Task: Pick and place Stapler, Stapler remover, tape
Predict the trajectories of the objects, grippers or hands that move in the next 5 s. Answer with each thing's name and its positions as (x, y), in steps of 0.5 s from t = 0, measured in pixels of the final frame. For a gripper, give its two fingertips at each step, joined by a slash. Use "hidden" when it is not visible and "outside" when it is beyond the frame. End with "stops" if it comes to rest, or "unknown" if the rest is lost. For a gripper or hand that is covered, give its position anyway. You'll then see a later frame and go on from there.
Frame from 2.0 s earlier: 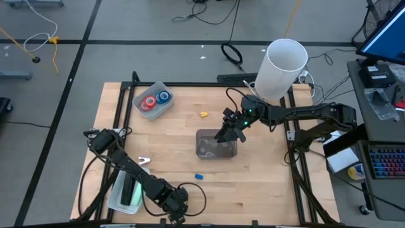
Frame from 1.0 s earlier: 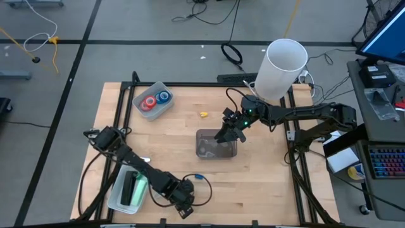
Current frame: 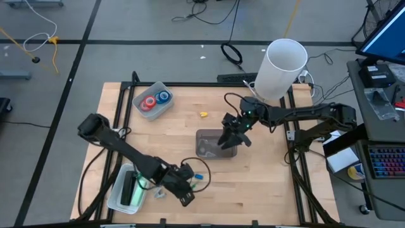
small green staple remover: (192, 186) (205, 164) (209, 155) (213, 144) (214, 138) (213, 135) (212, 134) (210, 136) (207, 141) hidden hidden
robot's left gripper: (191, 188)/(193, 191) (205, 167)/(206, 170) (211, 155)/(212, 158) (213, 143)/(214, 145) (213, 139)/(215, 142) (211, 135)/(213, 137) (211, 133)/(212, 135) (210, 131)/(212, 133) (202, 156)/(204, 159) (153, 179)/(156, 181) (133, 177)/(137, 179)
robot's right gripper: (221, 148)/(218, 145) (214, 144)/(210, 138) (214, 146)/(209, 140) (214, 148)/(210, 141) (221, 142)/(217, 135) (224, 142)/(220, 135) (219, 141)/(216, 134) (217, 141)/(214, 134) (228, 144)/(225, 137) stops

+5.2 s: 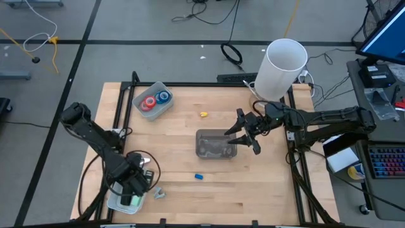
robot's left gripper: (132, 176)/(136, 177) (133, 172)/(137, 172) (134, 174)/(138, 175) (131, 174)/(140, 175) (151, 164)/(159, 165) (181, 115)/(186, 120) (193, 103)/(195, 109) (199, 110)/(200, 115) (205, 112)/(206, 117) stops
robot's right gripper: (228, 142)/(225, 135) (228, 142)/(225, 135) (228, 142)/(225, 135) (228, 142)/(225, 135) (227, 141)/(225, 134) (225, 132)/(224, 125) (231, 125)/(231, 118) (239, 118)/(240, 111) (244, 118)/(245, 112) stops

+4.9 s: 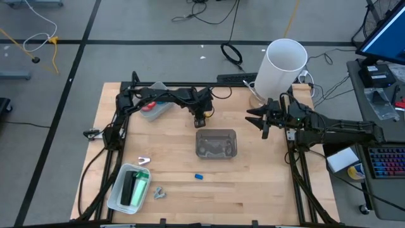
robot's left gripper: (202, 113)/(203, 118) (203, 107)/(203, 112) (207, 111)/(205, 116) (209, 112)/(206, 117) (210, 111)/(206, 116) (209, 112)/(206, 116) (209, 111)/(208, 113) (215, 104)/(215, 106) (214, 105)/(216, 106) (206, 106)/(212, 110) (205, 114)/(213, 117)
robot's right gripper: (246, 117)/(247, 112) (246, 117)/(247, 112) (245, 117)/(247, 112) (246, 117)/(247, 112) (246, 117)/(247, 112) (246, 116)/(247, 111) (246, 115)/(247, 111) (246, 115)/(247, 111) (245, 119)/(246, 115) (246, 125)/(245, 121) (247, 130)/(246, 126)

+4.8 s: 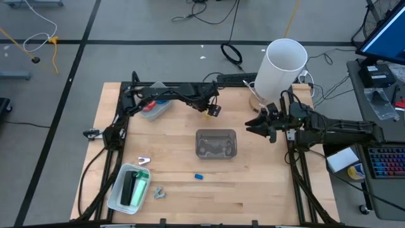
robot's left gripper: (204, 108)/(213, 112) (203, 114)/(212, 116) (204, 113)/(209, 114) (205, 114)/(208, 114) (200, 107)/(203, 108) (167, 128)/(170, 130) (134, 175)/(137, 176) (123, 181)/(126, 181) (132, 175)/(136, 175) (134, 175)/(138, 175) (130, 175)/(140, 176)

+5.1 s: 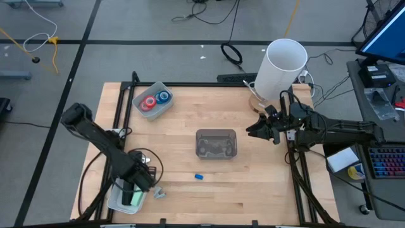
robot's left gripper: (129, 175)/(140, 175) (178, 169)/(184, 174) (200, 172)/(200, 182) (201, 174)/(200, 183) (200, 171)/(200, 180) (199, 176)/(199, 179) (162, 171)/(164, 173) (137, 176)/(140, 177) (133, 178)/(136, 180) (136, 178)/(139, 179) (134, 177)/(141, 180)

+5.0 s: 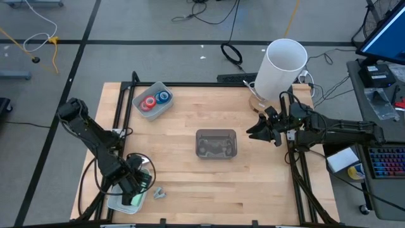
robot's left gripper: (134, 177)/(141, 180) (137, 176)/(145, 179) (147, 152)/(151, 158) (143, 151)/(145, 156) (142, 153)/(143, 157) (138, 154)/(140, 158) (138, 155)/(140, 159) (140, 157)/(141, 157) (145, 154)/(145, 154) (146, 148)/(146, 148) (139, 147)/(141, 151)
robot's right gripper: (249, 136)/(247, 132) (249, 136)/(247, 132) (248, 133)/(246, 130) (248, 132)/(246, 128) (247, 130)/(246, 127) stops

